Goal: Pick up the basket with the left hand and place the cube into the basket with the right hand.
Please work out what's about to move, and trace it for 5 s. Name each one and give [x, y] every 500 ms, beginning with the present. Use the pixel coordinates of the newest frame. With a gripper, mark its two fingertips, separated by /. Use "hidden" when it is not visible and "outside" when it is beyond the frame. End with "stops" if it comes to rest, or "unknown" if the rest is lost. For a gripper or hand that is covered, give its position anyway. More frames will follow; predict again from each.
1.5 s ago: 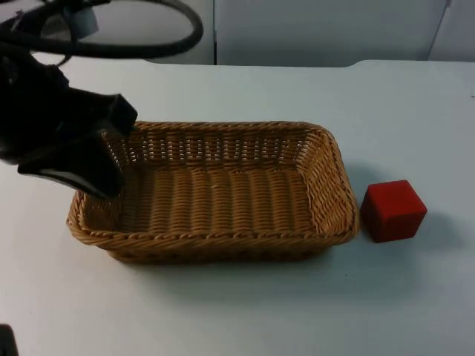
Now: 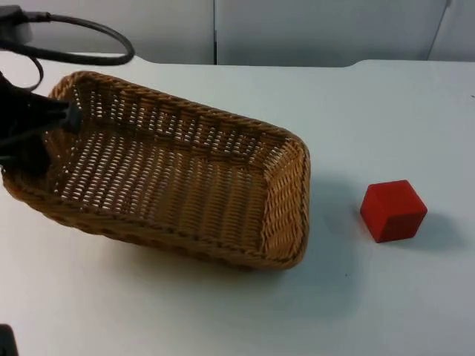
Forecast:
brown wicker basket: [163, 172] [166, 130] [159, 83] [149, 100] [153, 130] [155, 131] [152, 130] stops
left gripper: [42, 171]/[28, 174] [37, 135]/[22, 141] [25, 107]/[10, 116] [16, 133]/[2, 143] [20, 161]/[5, 170] [22, 162]/[6, 171] [20, 161]/[5, 170] stops

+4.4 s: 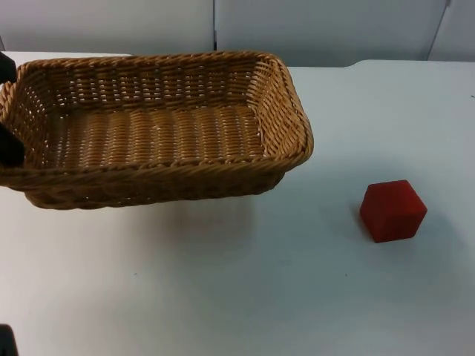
brown wicker basket: [150, 129] [148, 129] [148, 129] [148, 128] [147, 128] [147, 128] [146, 130] [146, 133] [145, 130] [144, 120] [149, 117]
red cube: [393, 211] [393, 211] [393, 211] [393, 211] [396, 194] hidden hidden hidden [182, 123] [180, 114] [184, 113]
left gripper: [19, 160]/[4, 169] [19, 159]/[3, 168] [19, 159]/[3, 168] [18, 159]/[2, 168] [17, 158]/[1, 167] [17, 158]/[1, 167] [17, 159]/[1, 167] [17, 159]/[1, 168] [17, 156]/[1, 165] [16, 147]/[1, 157] [24, 142]/[8, 152]
right gripper: outside outside [409, 142]/[462, 154] [379, 202]/[431, 198] [376, 197]/[423, 185] outside outside outside outside outside outside

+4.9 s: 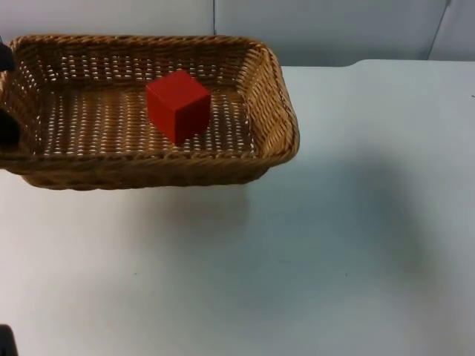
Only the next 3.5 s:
brown wicker basket: [143, 111] [174, 141] [204, 170] [166, 174] [151, 175] stops
red cube: [178, 107] [210, 139] [241, 171] [208, 176] [193, 178] stops
left gripper: [15, 139]/[1, 150] [61, 150]/[39, 161] [108, 161]/[77, 172] [44, 158]/[23, 157] outside outside outside outside

